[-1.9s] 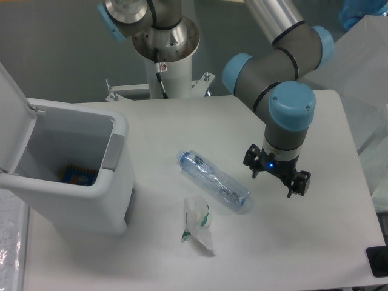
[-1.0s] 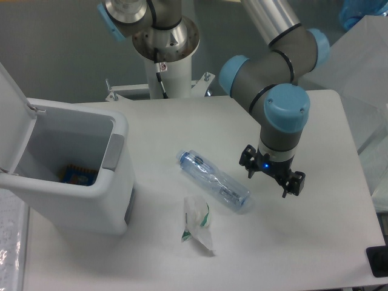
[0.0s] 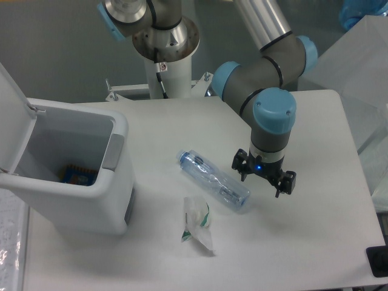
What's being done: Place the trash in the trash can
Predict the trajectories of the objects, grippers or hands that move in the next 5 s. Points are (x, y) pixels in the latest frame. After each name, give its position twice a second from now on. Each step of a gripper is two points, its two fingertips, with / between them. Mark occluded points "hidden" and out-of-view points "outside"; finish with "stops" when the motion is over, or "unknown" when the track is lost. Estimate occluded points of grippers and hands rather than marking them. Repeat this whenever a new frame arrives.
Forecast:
clear plastic bottle: (215, 181) (215, 181) (215, 181) (215, 180) (219, 180) (222, 179) (226, 178) (233, 179) (244, 182) (232, 180) (192, 163)
gripper: (278, 195)/(246, 179) (273, 194)/(240, 182) (256, 194)/(222, 190) (244, 186)/(213, 193) (242, 182)/(212, 192) (239, 187)/(217, 195) (241, 188)/(222, 195) (245, 189)/(228, 195) (264, 192)/(245, 198) (247, 188)/(224, 191) (205, 167)/(177, 163)

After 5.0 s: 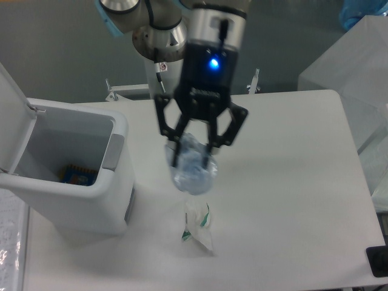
clear plastic bottle: (192, 163) (104, 147) (47, 139) (39, 149) (87, 159) (91, 162) stops
gripper: (205, 167)/(177, 163) (118, 154)/(87, 142) (61, 144)/(31, 129) (44, 157)/(17, 141) (64, 161)/(16, 132) (120, 170)/(71, 147) (222, 187)/(176, 175) (242, 225)/(203, 226) (221, 236)/(185, 241) (212, 222)/(182, 227) (210, 219)/(181, 223)

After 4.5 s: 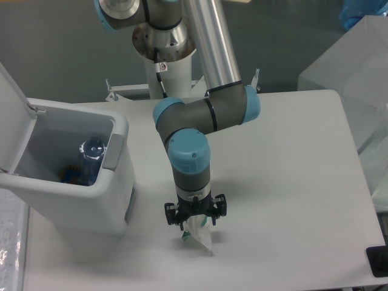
white and green plastic wrapper: (198, 224) (204, 227) (209, 229) (215, 234) (218, 244) (206, 229) (138, 176) (79, 146) (62, 159) (64, 174) (64, 174)
gripper: (212, 222)/(182, 227) (210, 219)/(181, 223) (201, 223)/(200, 223) (199, 223)/(199, 223) (202, 239)/(202, 239) (193, 219)/(193, 219) (132, 161)/(132, 161) (60, 117)/(60, 117) (54, 129)/(29, 117) (74, 132)/(26, 110) (192, 163)/(146, 152)

